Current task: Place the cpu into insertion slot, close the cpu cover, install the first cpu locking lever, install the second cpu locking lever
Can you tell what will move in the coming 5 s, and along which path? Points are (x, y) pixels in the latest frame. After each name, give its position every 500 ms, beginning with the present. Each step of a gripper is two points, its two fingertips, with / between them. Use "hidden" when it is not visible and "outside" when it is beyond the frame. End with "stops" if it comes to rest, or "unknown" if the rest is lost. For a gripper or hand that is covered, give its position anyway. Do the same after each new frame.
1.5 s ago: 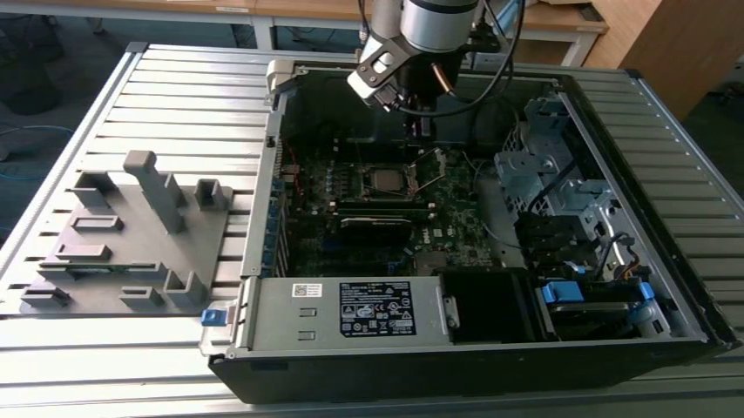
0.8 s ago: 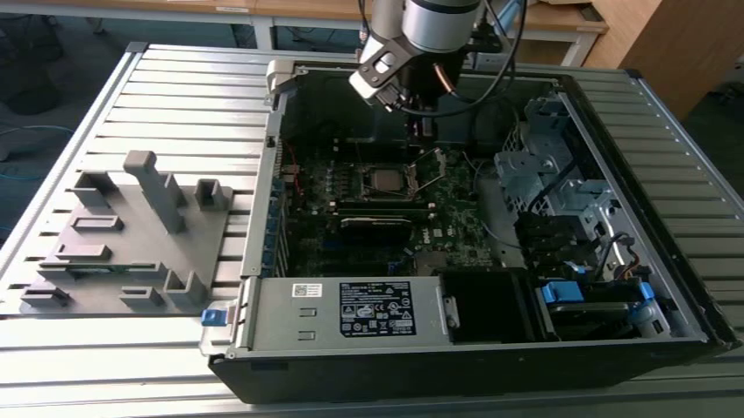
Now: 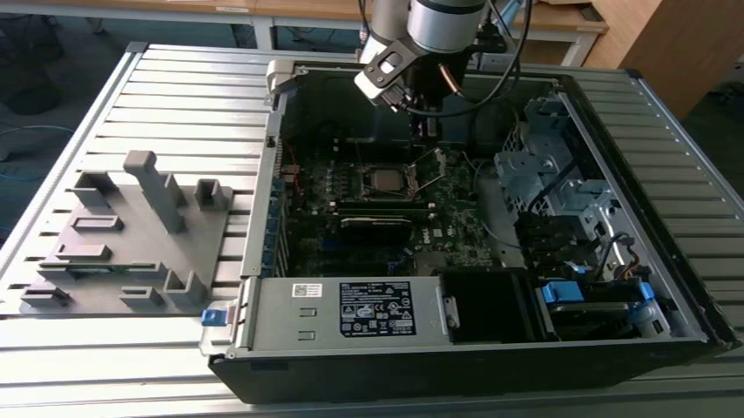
gripper: (417, 153)/(417, 153) (417, 153)/(417, 153) (418, 152)/(418, 152) (418, 152)/(418, 152) (418, 149)/(418, 149) (418, 149)/(418, 149) (420, 149)/(420, 149) (426, 149)/(426, 149) (428, 149)/(428, 149) stops

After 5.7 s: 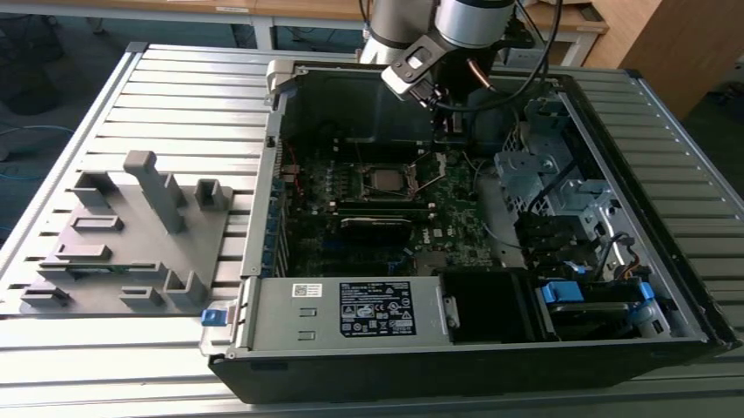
gripper: (437, 149)/(437, 149) (438, 149)/(438, 149) (442, 149)/(442, 149) (447, 149)/(447, 149) (452, 149)/(452, 149) (457, 149)/(457, 149) (459, 151)/(459, 151) stops

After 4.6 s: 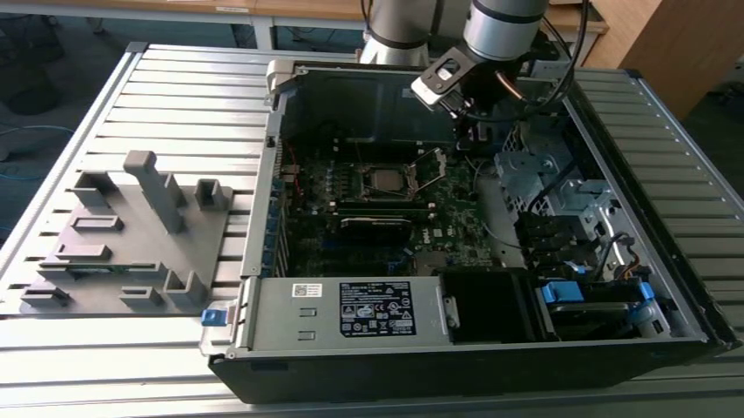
gripper: (459, 155)/(459, 155) (458, 156)/(458, 156) (458, 156)/(458, 156) (458, 156)/(458, 156) (458, 157)/(458, 157) (458, 157)/(458, 157) (458, 158)/(458, 157) (457, 158)/(457, 158) (455, 160)/(455, 160) (448, 160)/(448, 160) (438, 160)/(438, 160)

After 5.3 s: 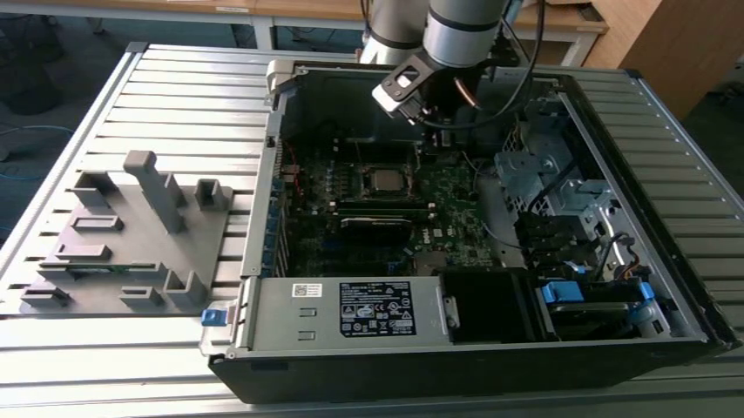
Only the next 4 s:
metal CPU socket cover: (414, 166) (402, 172) (390, 179) stops
gripper: (432, 160)/(432, 160) (423, 161)/(423, 161) (421, 161)/(421, 161) (420, 161)/(420, 161) (413, 162)/(413, 161) (412, 162)/(412, 161) (408, 163)/(408, 163) (402, 165)/(402, 165) (399, 167)/(399, 167)

